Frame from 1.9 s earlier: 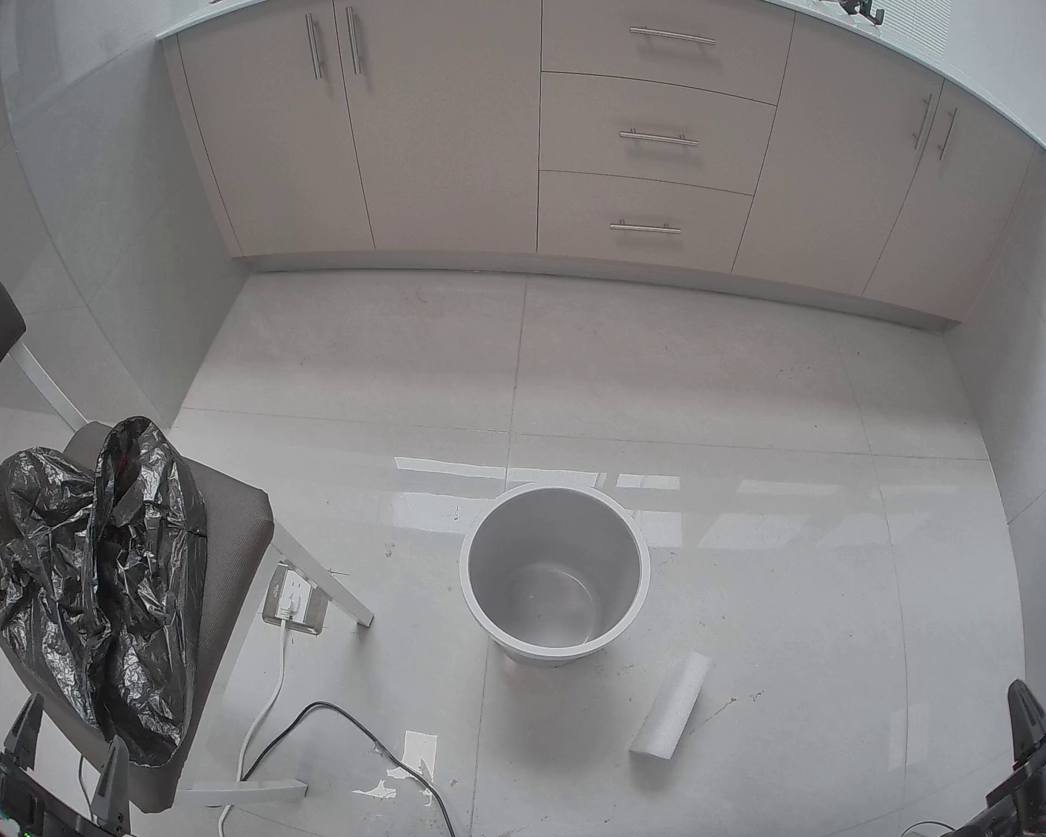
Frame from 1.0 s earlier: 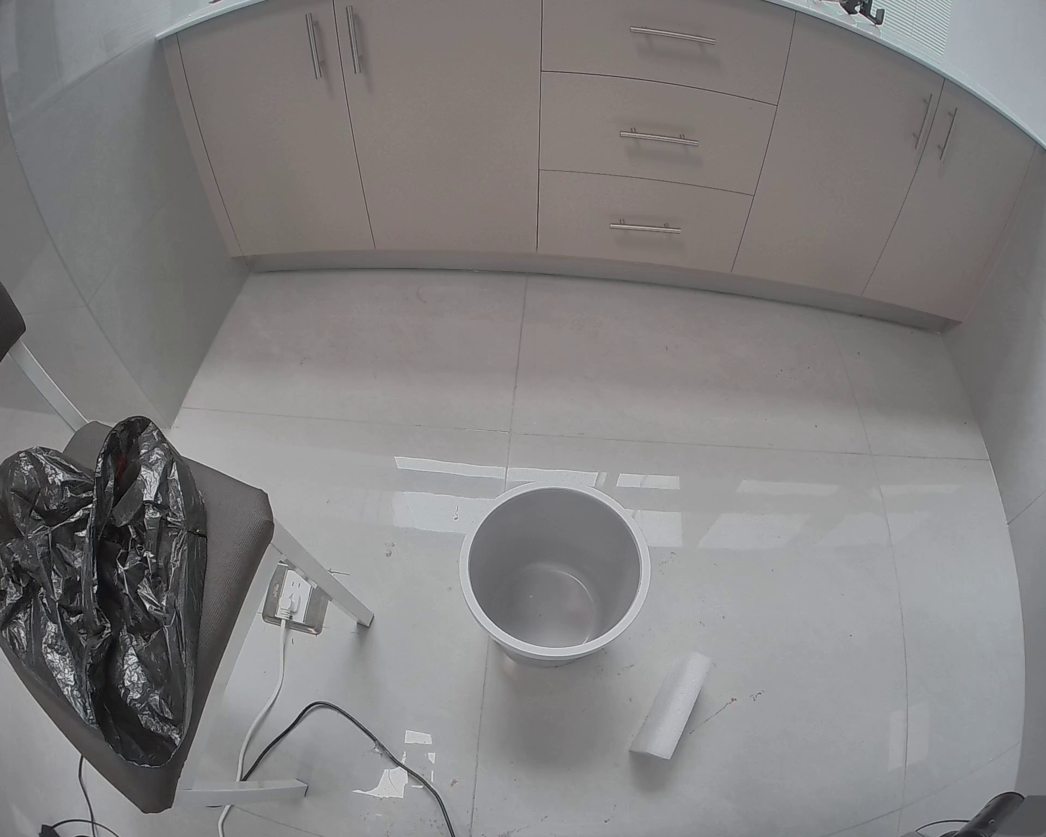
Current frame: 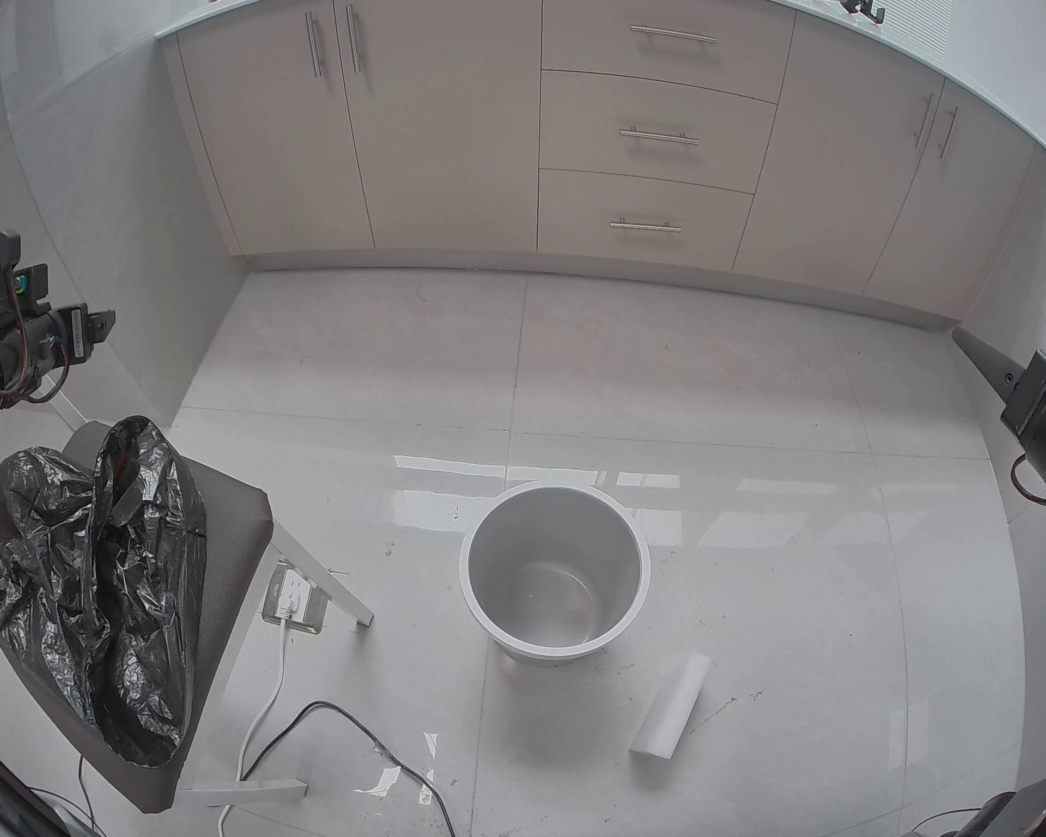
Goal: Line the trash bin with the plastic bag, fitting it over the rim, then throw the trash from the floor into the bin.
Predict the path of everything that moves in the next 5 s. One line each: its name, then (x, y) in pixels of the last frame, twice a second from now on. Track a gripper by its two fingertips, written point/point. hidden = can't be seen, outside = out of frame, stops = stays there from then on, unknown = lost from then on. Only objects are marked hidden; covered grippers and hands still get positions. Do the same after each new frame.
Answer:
black plastic bag: (105, 579) (105, 579) (105, 579) (105, 579) (105, 579) (105, 579) (106, 569) (145, 556) (229, 469) (291, 420) (351, 378)
robot's left gripper: (44, 336)/(110, 325) (59, 381)/(121, 384) (66, 414)/(128, 419) (62, 432)/(126, 443) (73, 444)/(135, 456) (109, 454)/(112, 455) (118, 426)/(121, 425) (153, 385)/(155, 382) (183, 301)/(184, 296) (238, 250)/(238, 243) (251, 176)/(250, 167)
robot's right gripper: (958, 333)/(960, 335) (949, 339)/(951, 341) (941, 343)/(943, 345) (931, 351)/(933, 352) (930, 352)/(932, 354) (931, 349)/(933, 351) (933, 347)/(935, 348) (935, 346)/(936, 348) (923, 357)/(925, 359) (891, 385)/(893, 386) (789, 436)/(810, 434)

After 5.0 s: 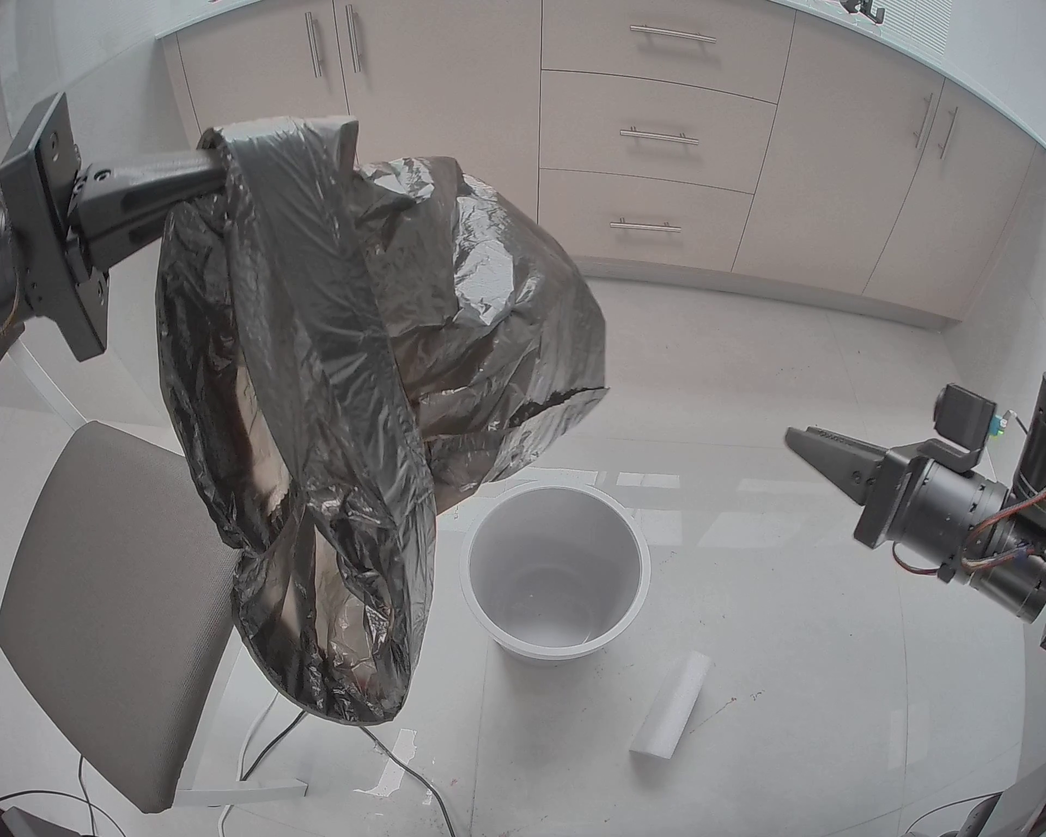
black plastic bag: (351, 378) (395, 312) (434, 332) (464, 349) (468, 349) (469, 352) (472, 406) (498, 461) (539, 513) (571, 550) (536, 509)
robot's left gripper: (251, 176)/(250, 167) (289, 95)/(289, 86) (380, 113)/(381, 103) (420, 120)/(421, 110) (421, 126)/(423, 117) (423, 133)/(424, 123) (399, 221)/(401, 213) (416, 312)/(419, 305) (480, 367)/(483, 361) (526, 413)/(529, 408) (493, 422)/(496, 417)
robot's right gripper: (789, 436)/(810, 434) (554, 528)/(655, 491) (439, 637)/(552, 576) (431, 621)/(543, 572) (455, 585)/(565, 543) (499, 577)/(535, 562) (585, 577)/(589, 575) (644, 558)/(647, 559) (678, 640)/(681, 641) (684, 681)/(687, 682) (623, 729)/(627, 728)

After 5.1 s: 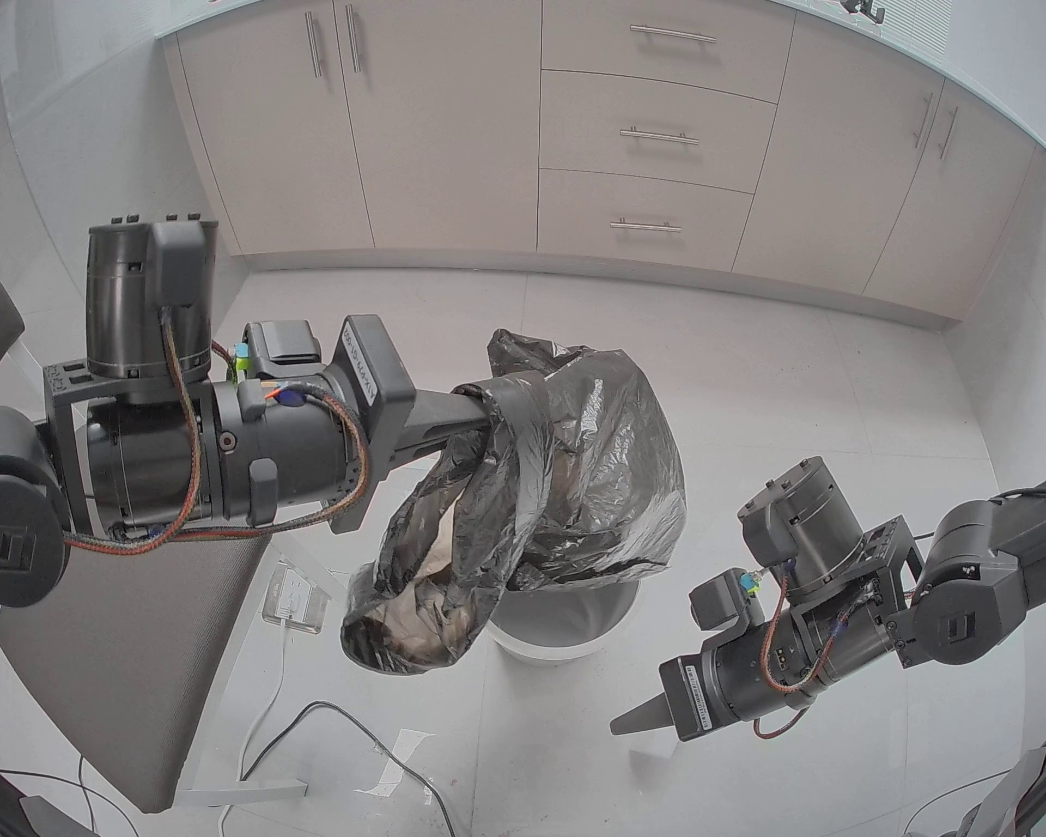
black plastic bag: (526, 497) (517, 495) (524, 471) (531, 448) (541, 453) (556, 442) (556, 453) (569, 512) (598, 556) (618, 572) (637, 588)
robot's left gripper: (488, 426)/(491, 421) (481, 400)/(484, 394) (491, 321)/(493, 314) (508, 314)/(511, 308) (515, 321)/(518, 315) (519, 325)/(523, 318) (515, 331)/(518, 325) (509, 388)/(511, 382) (532, 536)/(534, 533) (581, 573)/(583, 570) (608, 580)/(611, 578)
robot's right gripper: (617, 726)/(621, 725) (627, 692)/(630, 691) (579, 675)/(654, 635) (506, 638)/(591, 609) (494, 609)/(579, 579) (521, 571)/(554, 560) (568, 593)/(572, 592) (607, 627)/(609, 625) (663, 629)/(663, 628) (672, 648)/(672, 647) (685, 643)/(685, 642)

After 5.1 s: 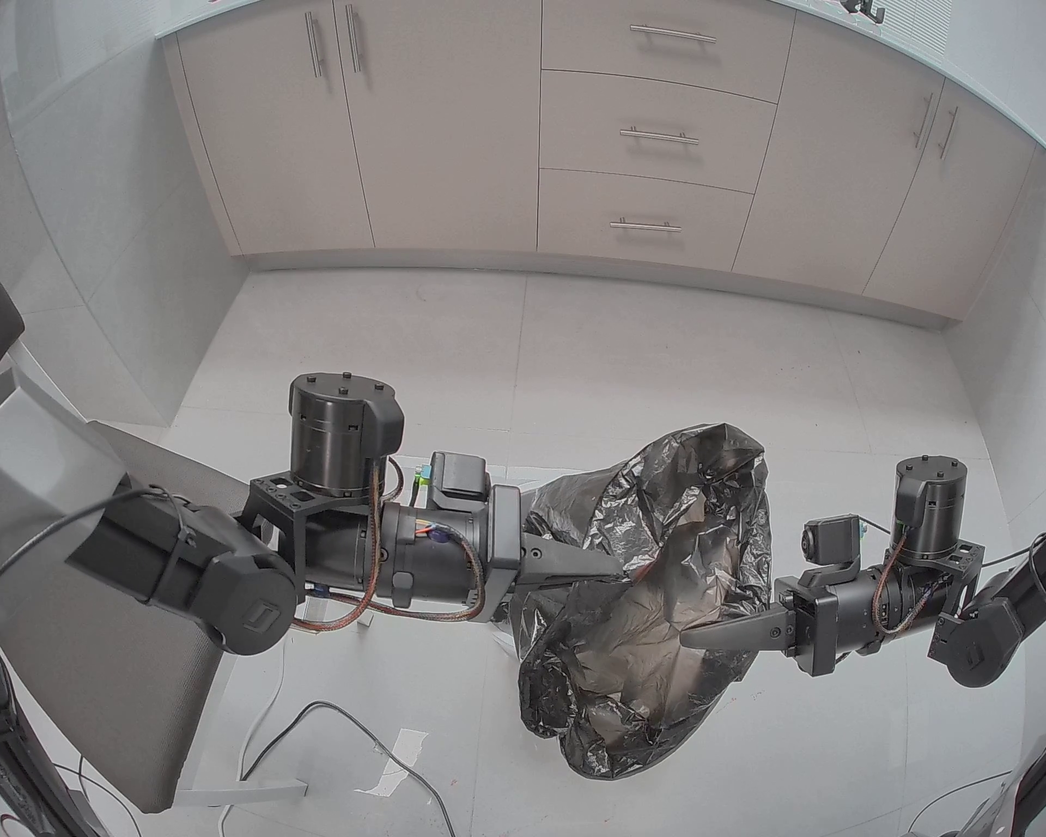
black plastic bag: (641, 592) (596, 567) (551, 543) (532, 540) (522, 541) (527, 549) (537, 553) (548, 552) (558, 550) (565, 556) (567, 558)
robot's left gripper: (614, 576)/(616, 574) (565, 536)/(567, 533) (489, 474)/(490, 471) (457, 456)/(457, 453) (457, 468)/(458, 464) (447, 499)/(448, 496) (467, 503)/(468, 499) (476, 515)/(477, 512) (482, 511)/(483, 508) (482, 524)/(484, 521) (475, 523)/(477, 520)
robot's right gripper: (685, 638)/(685, 637) (652, 610)/(651, 609) (569, 604)/(569, 602) (522, 607)/(522, 606) (526, 612)/(526, 610) (531, 614)/(531, 612) (580, 587)/(580, 586) (593, 569)/(593, 569) (618, 550)/(618, 549) (628, 546)/(629, 546) (637, 540)/(638, 540)

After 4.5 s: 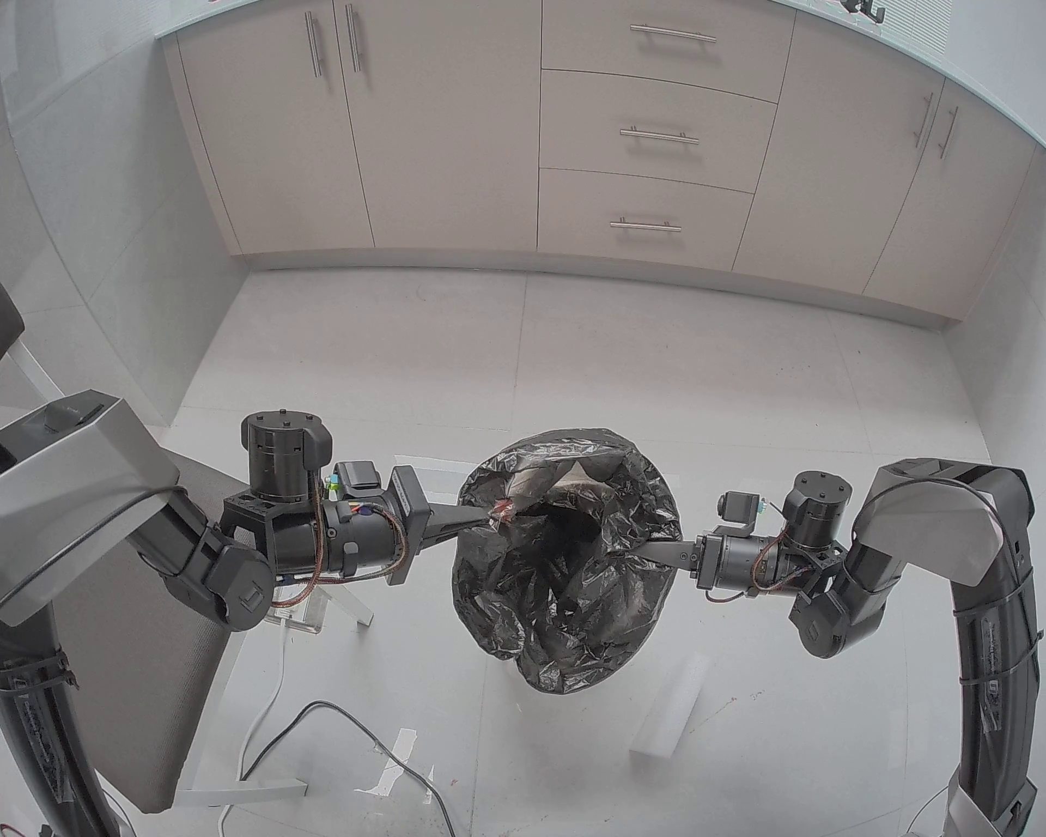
robot's left gripper: (482, 524)/(484, 521) (475, 523)/(477, 520) (460, 512)/(462, 510) (463, 520)/(465, 517) (467, 516)/(469, 513) (466, 512)/(467, 509) (464, 510)/(465, 507) (465, 509)/(467, 507) (464, 512)/(465, 509) (466, 516)/(468, 513) (473, 524)/(475, 522)
robot's right gripper: (628, 546)/(629, 546) (637, 540)/(638, 540) (651, 535)/(652, 535) (654, 535)/(654, 535) (656, 515)/(656, 515) (654, 494)/(655, 494) (643, 518)/(643, 517) (649, 518)/(651, 517) (631, 495)/(633, 495) (624, 518)/(627, 517) (642, 509)/(644, 509)

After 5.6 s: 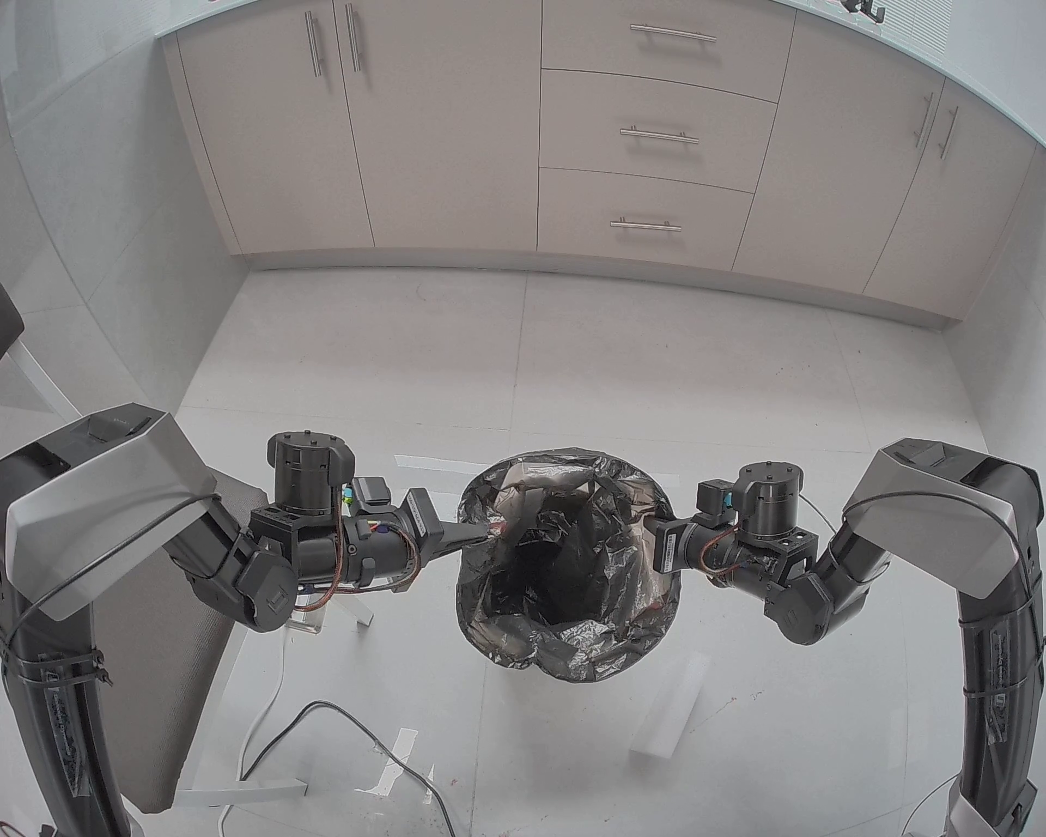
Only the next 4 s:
robot's left gripper: (481, 540)/(483, 538) (482, 542)/(484, 539) (481, 544)/(483, 542) (481, 543)/(483, 541) (481, 544)/(483, 542) (469, 548)/(471, 546) (458, 545)/(460, 544) (459, 535)/(462, 534) (441, 525)/(444, 524)
robot's right gripper: (649, 520)/(652, 519) (658, 499)/(660, 498) (659, 510)/(661, 509) (660, 505)/(662, 504) (629, 506)/(688, 491) (629, 499)/(690, 485) (622, 493)/(683, 480) (613, 474)/(673, 464) (613, 463)/(672, 454)

